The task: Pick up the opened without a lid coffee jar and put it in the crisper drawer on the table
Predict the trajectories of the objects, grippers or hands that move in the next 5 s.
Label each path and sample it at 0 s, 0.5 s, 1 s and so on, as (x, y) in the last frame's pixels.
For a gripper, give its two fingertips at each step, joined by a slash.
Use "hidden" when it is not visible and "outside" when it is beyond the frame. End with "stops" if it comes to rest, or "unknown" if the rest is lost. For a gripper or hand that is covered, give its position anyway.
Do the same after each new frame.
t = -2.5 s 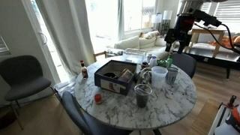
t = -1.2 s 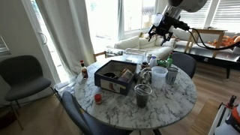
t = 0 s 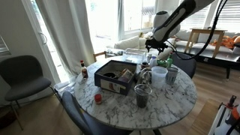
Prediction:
gripper: (158, 54)/(149, 52) (156, 56)/(147, 54) (151, 62)/(142, 61) (150, 64)/(141, 63) (149, 64)/(141, 64) (149, 64)/(141, 64) (150, 64)/(142, 64) (151, 64)/(143, 64) (151, 65)/(143, 65) (150, 66)/(142, 65) (148, 65)/(141, 65)

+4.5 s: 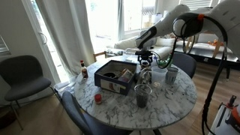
open coffee jar: (145, 66) (144, 66) (140, 58) (138, 50) (138, 49) (138, 46) (138, 48) (136, 49) (138, 52) (140, 56) (141, 58)
gripper: (149, 66)/(142, 65) (148, 65)/(141, 65) (144, 58)/(137, 57) (143, 51)/(135, 49) (143, 50)/(135, 49) (144, 45)/(136, 44) (142, 49)/(135, 46) (139, 51)/(134, 47) (140, 54)/(135, 50) (142, 57)/(137, 53) (144, 59)/(139, 57)

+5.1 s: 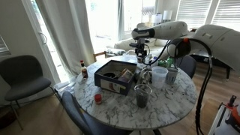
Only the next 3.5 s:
open coffee jar: (141, 58) (141, 60) (139, 60) (139, 62) (140, 63) stops
gripper: (144, 59)/(139, 58) (144, 60)/(139, 59) (142, 61)/(137, 58) (142, 63)/(137, 60) (142, 62)/(137, 60) (145, 59)/(139, 58) (149, 53)/(141, 54) (150, 47)/(141, 50)

